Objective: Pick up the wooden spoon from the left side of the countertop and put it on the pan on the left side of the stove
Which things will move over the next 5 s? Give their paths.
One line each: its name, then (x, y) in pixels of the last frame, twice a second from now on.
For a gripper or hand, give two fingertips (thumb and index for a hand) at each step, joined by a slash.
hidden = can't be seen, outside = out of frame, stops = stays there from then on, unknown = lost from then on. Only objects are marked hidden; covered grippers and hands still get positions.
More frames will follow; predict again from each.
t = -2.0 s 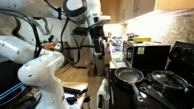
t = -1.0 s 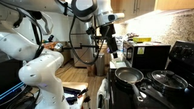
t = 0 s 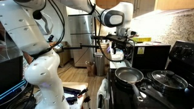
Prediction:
human hand on the left: outside outside (9, 44)/(12, 45) (6, 45)/(8, 46) outside (4, 50)/(7, 52) (5, 52)/(9, 54) (5, 53)/(9, 54) (4, 54)/(7, 56) (2, 55)/(6, 57) (2, 55)/(5, 58)
gripper: (124, 58)/(115, 54) (123, 60)/(114, 56) (121, 62)/(112, 58) (122, 63)/(113, 60) (124, 62)/(115, 60) (119, 64)/(112, 63) (118, 66)/(111, 65) (120, 67)/(113, 66) (120, 68)/(113, 67) (120, 68)/(113, 67) (119, 69)/(115, 68)

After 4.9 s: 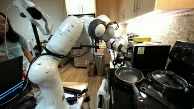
wooden spoon: (115, 64) (115, 64) (116, 64) (117, 63) (118, 60) (120, 60) (123, 60) (124, 60) (127, 64) (125, 65) (123, 67)
gripper: (119, 69)/(114, 68) (117, 69)/(115, 68) (118, 69)/(116, 68) (121, 66)/(119, 65) (116, 64)/(114, 63) (118, 61)/(115, 60) (122, 62)/(119, 61) (122, 63)/(119, 62) (128, 64)/(124, 63) (127, 65)/(123, 64) (116, 67)/(114, 65)

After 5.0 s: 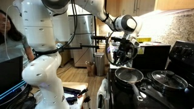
wooden spoon: (123, 67) (122, 66) (119, 70) (116, 68) (111, 69) (110, 70) (113, 71) (116, 72) (118, 74) (119, 75) (119, 76)
gripper: (116, 67)/(114, 65) (114, 66)/(112, 65) (115, 72)/(112, 70) (111, 71)/(108, 69) (104, 72)/(101, 70) (102, 74)/(101, 72) (108, 74)/(106, 72) (109, 77)/(106, 74) (111, 78)/(109, 75) (111, 80)/(109, 77) (114, 78)/(110, 74)

